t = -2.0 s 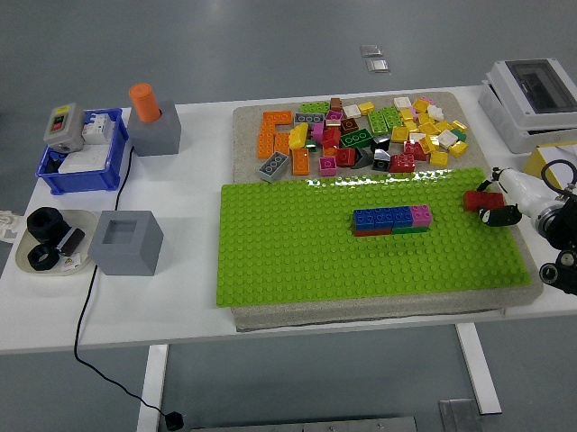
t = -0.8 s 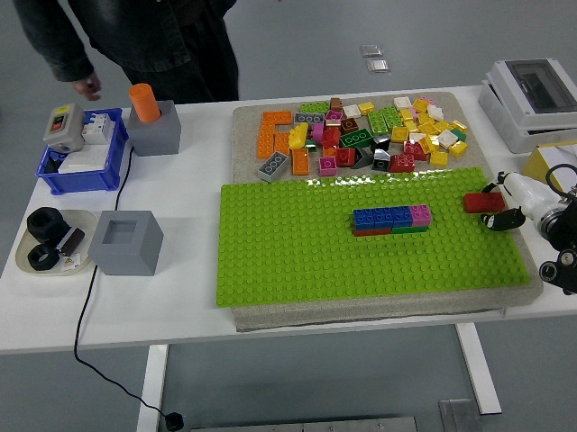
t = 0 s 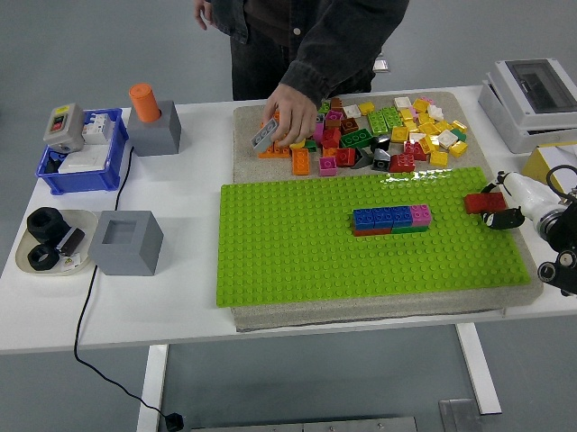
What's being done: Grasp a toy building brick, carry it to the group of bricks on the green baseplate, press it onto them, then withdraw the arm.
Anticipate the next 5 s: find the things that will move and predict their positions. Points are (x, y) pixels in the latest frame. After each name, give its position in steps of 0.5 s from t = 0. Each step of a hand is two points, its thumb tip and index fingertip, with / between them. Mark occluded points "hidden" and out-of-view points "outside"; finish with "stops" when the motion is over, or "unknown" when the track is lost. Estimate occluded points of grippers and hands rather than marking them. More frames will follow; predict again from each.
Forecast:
red toy brick: (485, 203) (486, 202) (485, 203) (474, 188) (441, 171) (377, 182) (380, 203) (377, 209) stops
gray toy brick: (265, 136) (419, 83) (474, 90) (468, 99) (474, 111) hidden (468, 199) stops
white and black robot hand: (484, 214)/(482, 192) (488, 213)/(484, 191) (486, 215)/(481, 193) (475, 200)/(469, 178) (443, 183)/(436, 159) (381, 195)/(373, 170) (384, 216)/(376, 192) (379, 222)/(373, 198) stops
human hand on the left: (210, 20)/(215, 26) (249, 51)/(251, 56) (250, 59)/(254, 64) (246, 56)/(250, 61) (245, 48)/(247, 53) (235, 22)/(233, 29) (184, 22)/(186, 31) (95, 80)/(91, 87) outside outside outside
human hand on the right: (265, 123)/(273, 139) (417, 72)/(427, 94) (467, 83)/(485, 89) (459, 92)/(477, 102) (465, 119)/(485, 131) (464, 171)/(488, 183) (430, 66)/(445, 66) outside outside outside outside

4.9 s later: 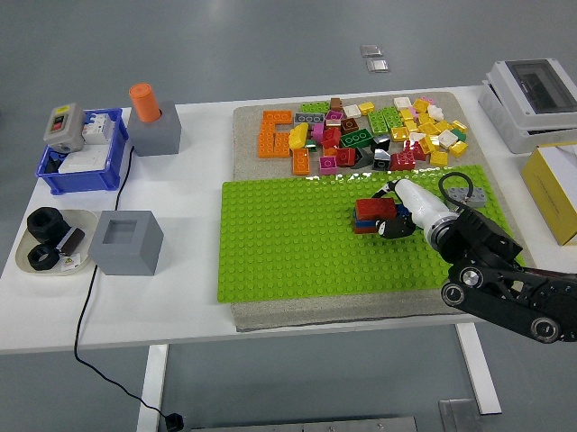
white and black robot hand: (378, 221)/(372, 198) (375, 220)/(370, 196) (373, 220)/(370, 197) (373, 221)/(370, 198) (376, 221)/(373, 197) (377, 221)/(373, 193) (378, 222)/(373, 193) (377, 224)/(371, 195) (373, 224)/(367, 195) (373, 217)/(367, 193) (382, 196)/(376, 167)

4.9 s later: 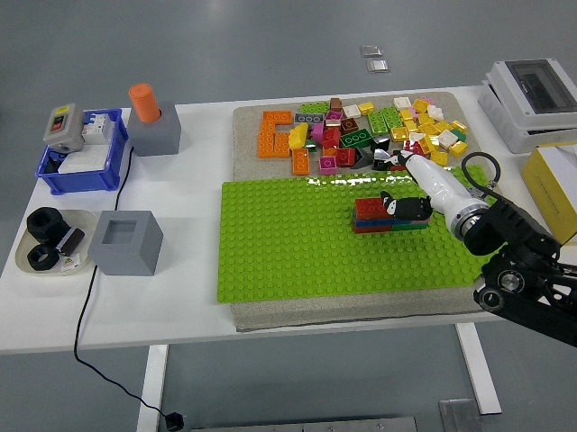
white and black robot hand: (383, 194)/(378, 163) (375, 204)/(371, 183) (371, 213)/(369, 197) (373, 219)/(371, 203) (376, 220)/(374, 203) (377, 212)/(376, 198) (377, 209)/(376, 195) (392, 191)/(393, 179) (387, 209)/(386, 194) (383, 223)/(380, 206) (383, 224)/(380, 206)

